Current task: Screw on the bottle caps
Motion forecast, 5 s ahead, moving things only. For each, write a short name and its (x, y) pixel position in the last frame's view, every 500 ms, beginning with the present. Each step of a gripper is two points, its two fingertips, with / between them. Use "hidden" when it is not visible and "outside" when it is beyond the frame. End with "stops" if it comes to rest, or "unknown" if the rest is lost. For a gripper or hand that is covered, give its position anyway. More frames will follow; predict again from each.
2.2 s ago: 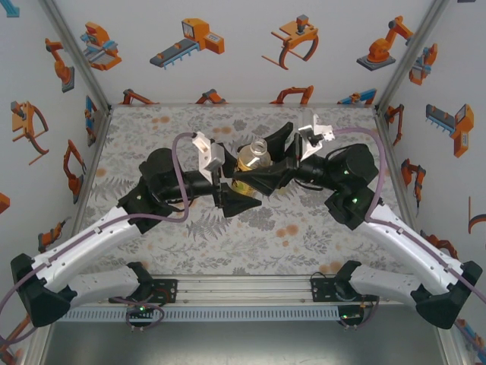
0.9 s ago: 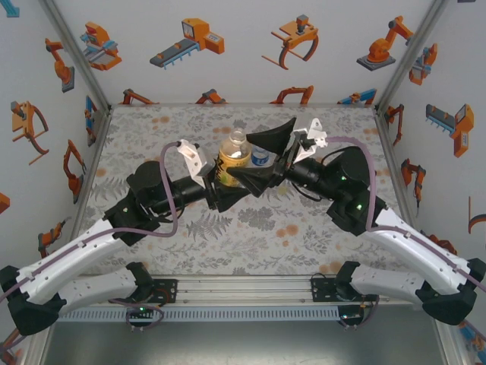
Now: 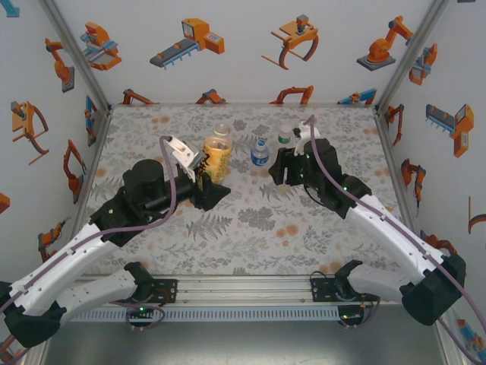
clear bottle with yellow label: (216, 157) (215, 157) (214, 156) (212, 155) (211, 155) (207, 156) (200, 159) stops
pale yellow bottle cap: (282, 189) hidden hidden hidden hidden hidden hidden hidden hidden (263, 233) (263, 233)
robot's left gripper: (218, 167)/(229, 178) (217, 168)/(228, 178) (216, 167)/(228, 176) (214, 166)/(226, 174) (213, 166)/(224, 174) (210, 167)/(222, 175) (203, 170)/(215, 178) stops
robot's right gripper: (274, 157)/(289, 156) (278, 175)/(291, 175) (279, 178)/(289, 178) (280, 181)/(289, 182) (280, 180)/(289, 181) (281, 181)/(289, 182) (259, 197)/(268, 196) (257, 222)/(267, 221) stops

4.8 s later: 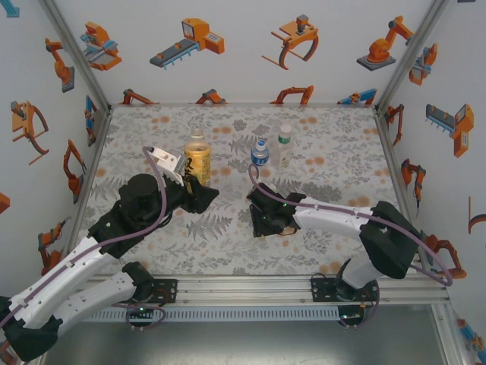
robot's right gripper: (254, 223)/(264, 221) (254, 224)/(264, 222) (254, 224)/(265, 223) (254, 223)/(265, 221) (254, 224)/(266, 222) (255, 225)/(263, 224) (252, 224)/(259, 224) (266, 218)/(272, 223) (272, 220)/(279, 225) (263, 207)/(274, 210) (259, 213)/(271, 214)

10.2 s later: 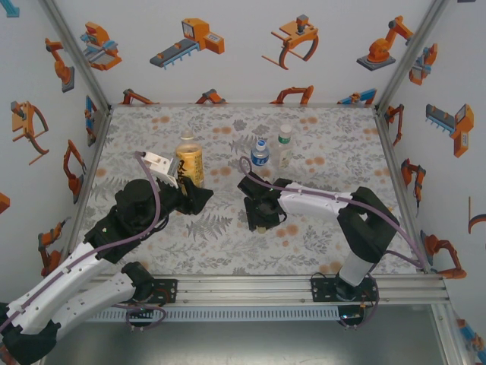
clear bottle with yellow label: (190, 162) (190, 162) (193, 163) (199, 163) (200, 164) (199, 166) (198, 166) (199, 166) (206, 171) (215, 188) (214, 205)
pale yellow bottle cap: (261, 229) (261, 229) hidden (266, 229) (267, 229) (267, 229) (267, 229) (267, 229) hidden hidden (260, 195)
robot's left gripper: (195, 174)/(207, 179) (195, 174)/(207, 179) (197, 174)/(210, 179) (202, 176)/(215, 180) (202, 176)/(215, 181) (200, 177)/(213, 182) (200, 177)/(213, 183) (200, 177)/(213, 183) (206, 181)/(218, 189) (210, 191)/(218, 206) (210, 204)/(212, 223)
robot's right gripper: (252, 218)/(264, 216) (252, 220)/(262, 219) (254, 219)/(258, 219) (269, 215)/(276, 219) (270, 210)/(281, 212) (258, 215)/(270, 214) (258, 219)/(268, 217) (259, 219)/(267, 218) (258, 211)/(266, 209) (256, 190)/(264, 185) (252, 193)/(255, 182)

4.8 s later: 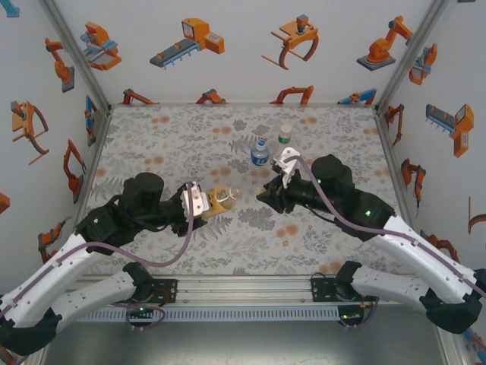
clear bottle with yellow label: (213, 203) (215, 208) (217, 213) (217, 216) (218, 216) (220, 218) (222, 219) (224, 219) (226, 217) (228, 212) (229, 210)
pale yellow bottle cap: (262, 192) (256, 200) (250, 208) (248, 212) (248, 214) (248, 216) (249, 216) (249, 215) (249, 213) (248, 208) hidden
robot's left gripper: (209, 199)/(214, 218) (211, 206)/(212, 225) (211, 208)/(212, 227) (211, 210)/(212, 228) (211, 210)/(212, 229) (213, 212)/(214, 230) (218, 218)/(218, 236) (220, 223)/(219, 240) (219, 215)/(220, 233) (220, 211)/(221, 229) (219, 209)/(221, 226)
robot's right gripper: (255, 186)/(261, 178) (250, 207)/(250, 194) (243, 213)/(242, 201) (243, 210)/(243, 197) (244, 216)/(243, 204) (243, 215)/(243, 203) (247, 221)/(246, 208) (247, 223)/(246, 211) (245, 197)/(250, 191) (254, 189)/(261, 193) (255, 184)/(262, 187)

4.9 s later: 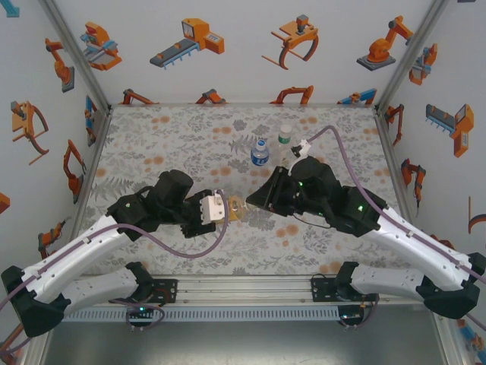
clear bottle with yellow label: (229, 210) (230, 211) (231, 209) (224, 205) (217, 193) (216, 190) (214, 190) (210, 190) (206, 191) stops
robot's left gripper: (219, 209)/(221, 226) (222, 209)/(223, 227) (224, 208)/(226, 226) (219, 205)/(223, 222) (212, 196)/(220, 211) (211, 195)/(220, 210) (209, 194)/(218, 208) (206, 194)/(216, 208) (200, 196)/(210, 209) stops
robot's right gripper: (256, 185)/(263, 189) (254, 181)/(262, 184) (265, 175)/(273, 177) (264, 191)/(272, 189) (249, 207)/(256, 204) (246, 209)/(257, 204) (246, 201)/(257, 198) (246, 202)/(257, 201) (243, 207)/(254, 205) stops

